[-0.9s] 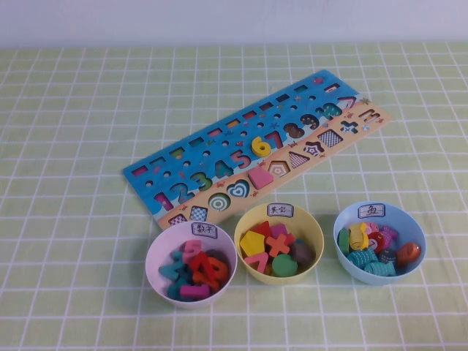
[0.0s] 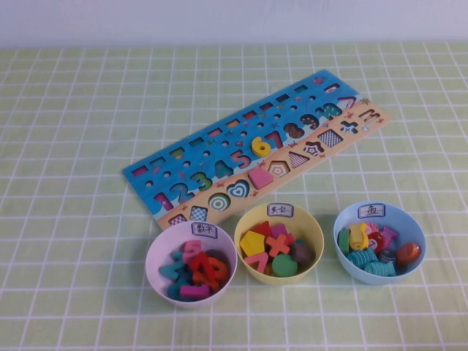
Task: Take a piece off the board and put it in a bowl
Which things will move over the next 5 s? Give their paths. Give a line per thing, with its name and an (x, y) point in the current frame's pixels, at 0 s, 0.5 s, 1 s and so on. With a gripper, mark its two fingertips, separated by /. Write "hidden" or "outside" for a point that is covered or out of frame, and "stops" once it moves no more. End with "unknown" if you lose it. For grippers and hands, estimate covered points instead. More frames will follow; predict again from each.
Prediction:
robot's left gripper: outside outside outside (103, 139)/(103, 139) (222, 136)/(228, 141) (237, 149)/(250, 164) (242, 155)/(264, 178) (253, 165)/(271, 183) (256, 169)/(268, 180) (254, 165)/(265, 176) (253, 150)/(266, 161)

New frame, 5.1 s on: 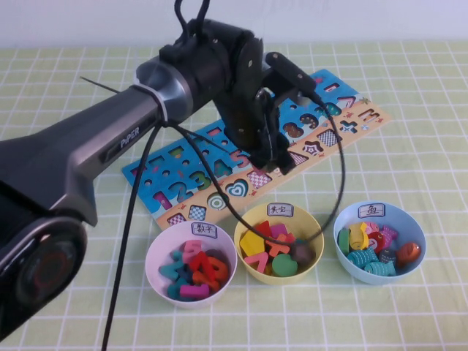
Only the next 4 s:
robot's left gripper: (258, 153)/(270, 165) (259, 212)/(271, 227) (264, 185)/(288, 216) (216, 154)/(218, 156) (107, 177)/(108, 177) (54, 242)/(54, 242) outside outside (1, 335)/(1, 335)

